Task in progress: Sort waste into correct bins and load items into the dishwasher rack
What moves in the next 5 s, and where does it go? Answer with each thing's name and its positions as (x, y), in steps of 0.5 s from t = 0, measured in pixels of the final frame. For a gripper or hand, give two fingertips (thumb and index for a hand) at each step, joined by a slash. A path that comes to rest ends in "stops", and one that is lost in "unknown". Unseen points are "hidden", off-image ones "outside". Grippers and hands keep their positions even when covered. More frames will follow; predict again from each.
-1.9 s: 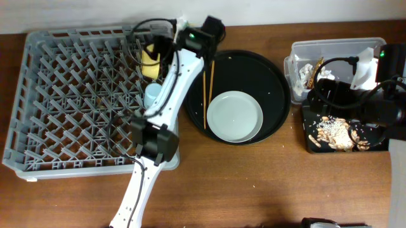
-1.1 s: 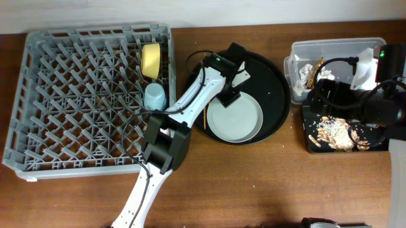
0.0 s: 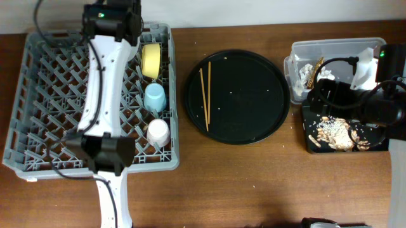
wooden chopstick: (209, 92) (209, 92) (209, 92) (209, 92) (212, 93) (179, 84) (141, 100) (134, 118) (137, 122) stops
wooden chopstick: (204, 99) (204, 99) (204, 99) (204, 99) (204, 99) (203, 98) (202, 98) (202, 98) (202, 98) (200, 89) (141, 99)
robot's left gripper: (90, 22)/(90, 22) (91, 31)/(91, 31) (92, 39)/(114, 43) (204, 72)/(224, 80) (209, 88)/(223, 92) (207, 72)/(207, 72) (134, 99)/(134, 99) (149, 67)/(175, 70) (197, 90)/(212, 91) (204, 94)/(204, 94) (142, 79)/(142, 79)

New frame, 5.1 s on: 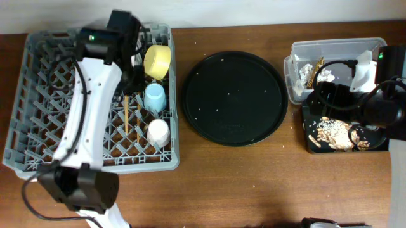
wooden chopstick: (126, 103) (138, 115) stops
robot's left gripper: (129, 91)/(129, 91) (116, 102)/(136, 103) (93, 73)/(133, 73) (93, 73)/(133, 73) (94, 73)/(133, 73) (94, 73)/(133, 73) (94, 73)/(133, 73) (80, 86)/(124, 86) (106, 141)/(141, 141) (106, 145)/(141, 145) (106, 145)/(141, 145)
robot's right gripper: (308, 99)/(344, 109) (307, 101)/(344, 109) (316, 117)/(357, 122) (323, 117)/(367, 121) (280, 139)/(312, 132) (274, 142)/(306, 136) stops

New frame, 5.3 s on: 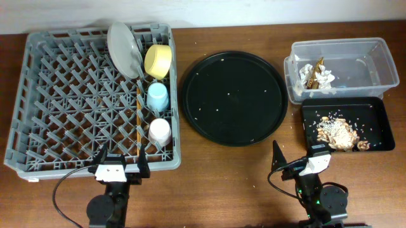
grey plate: (125, 50) (125, 50) (125, 50) (145, 55) (234, 80) (251, 82) stops
yellow bowl: (157, 61) (157, 61) (157, 61) (157, 61) (157, 61) (177, 73) (258, 118) stops
blue cup: (157, 97) (157, 97) (157, 97) (157, 97) (157, 97) (157, 97) (165, 93) (205, 73) (203, 77) stops
pale pink cup: (160, 132) (160, 132) (160, 132) (160, 132) (160, 132) (160, 132) (160, 132) (160, 132) (192, 112) (206, 104) (206, 104)
wooden chopstick: (138, 124) (138, 124) (138, 124) (138, 124) (138, 124) (138, 124) (138, 124) (138, 124) (138, 124) (154, 119) (181, 110)
wooden chopstick: (138, 115) (138, 115) (138, 115) (138, 115) (138, 115) (138, 115) (138, 115) (138, 115) (138, 115) (157, 110) (188, 100)
human hand: outside outside outside (156, 71)/(157, 66) (231, 83)/(231, 82) (167, 83)/(159, 50) (192, 115)/(182, 97) (192, 86)/(190, 73) (193, 107)/(190, 95) (220, 110)/(216, 98) (266, 99)/(258, 89)

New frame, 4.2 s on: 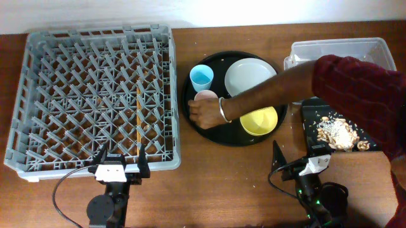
wooden chopstick: (138, 124) (165, 116) (192, 107) (214, 100) stops
wooden chopstick: (138, 115) (170, 106) (201, 96) (226, 89) stops
crumpled white napkin: hidden hidden hidden (309, 82) (276, 81) (250, 81) stops
food scraps: (338, 133) (338, 133) (338, 133) (336, 133) (324, 131) (311, 124) (256, 119) (258, 123) stops
black rectangular tray: (348, 125) (348, 125) (348, 125) (348, 124) (351, 122) (350, 114) (291, 98) (336, 104) (339, 127) stops
human hand: (193, 116)/(190, 103) (239, 105)/(233, 94) (285, 95)/(276, 86) (328, 90)/(318, 83) (362, 106)/(363, 105) (383, 115)/(396, 118) (323, 90)/(332, 74) (367, 103)/(388, 94) (371, 120)/(381, 114) outside outside

